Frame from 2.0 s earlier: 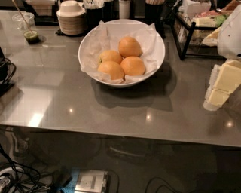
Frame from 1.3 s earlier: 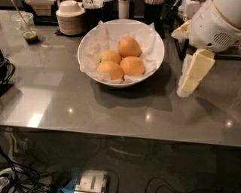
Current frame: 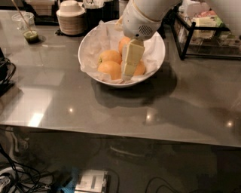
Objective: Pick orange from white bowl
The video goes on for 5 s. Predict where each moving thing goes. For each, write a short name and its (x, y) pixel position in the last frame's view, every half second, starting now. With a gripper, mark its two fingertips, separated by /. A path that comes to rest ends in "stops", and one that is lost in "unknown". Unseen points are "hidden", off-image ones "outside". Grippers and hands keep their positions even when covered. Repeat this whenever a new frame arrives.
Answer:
robot gripper: (126, 78)/(116, 28) (120, 70)/(113, 21) (124, 69)/(118, 22) (129, 68)/(125, 23) (127, 64)/(124, 31) (124, 57)/(121, 40) (123, 52)/(121, 41) (123, 52)/(121, 34) (123, 56)/(122, 24) (122, 47)/(121, 35) (121, 46)/(121, 34)

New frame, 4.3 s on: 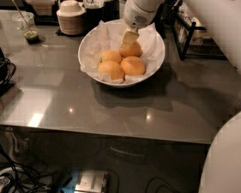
robot gripper: (122, 49)/(121, 33) (122, 45)/(121, 35) (121, 51)/(122, 27) (122, 55)/(123, 22) (124, 54)/(126, 27) (126, 53)/(128, 32) (127, 54)/(131, 34) (127, 55)/(130, 34) (126, 56)/(130, 34) (124, 57)/(130, 34) (124, 57)/(129, 35)

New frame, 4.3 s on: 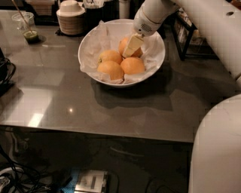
orange: (130, 47) (130, 48) (130, 48) (130, 48) (130, 48) (130, 48) (131, 48) (133, 47) (133, 45) (129, 42) (125, 50)
robot gripper: (125, 57)/(130, 33) (124, 57)/(129, 35) (123, 57)/(128, 36) (123, 57)/(127, 37) (123, 57)/(127, 37) (122, 57)/(127, 37) (124, 57)/(129, 37) (125, 56)/(132, 35) (125, 52)/(134, 30) (122, 51)/(130, 26) (121, 42)/(126, 25)

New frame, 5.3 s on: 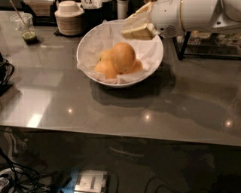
orange: (123, 58) (126, 67) (127, 70) stops
robot gripper: (122, 34)/(124, 25) (125, 32)/(126, 27) (127, 32)/(127, 28) (128, 36)/(128, 24) (128, 47)/(129, 14) (129, 57)/(131, 4) (124, 62)/(127, 10) (118, 65)/(123, 24) (115, 70)/(123, 35) (116, 75)/(124, 45) (119, 80)/(127, 52)

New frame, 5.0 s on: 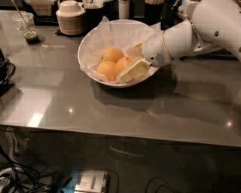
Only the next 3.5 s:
orange: (127, 70) (127, 69) (127, 69) (127, 68) (129, 56) (133, 41) (138, 41) (140, 49)
robot gripper: (119, 80)/(127, 52) (120, 80)/(127, 55) (120, 80)/(127, 57) (120, 79)/(127, 55) (121, 67)/(130, 41) (124, 54)/(134, 24) (129, 57)/(135, 21) (133, 68)/(134, 26)

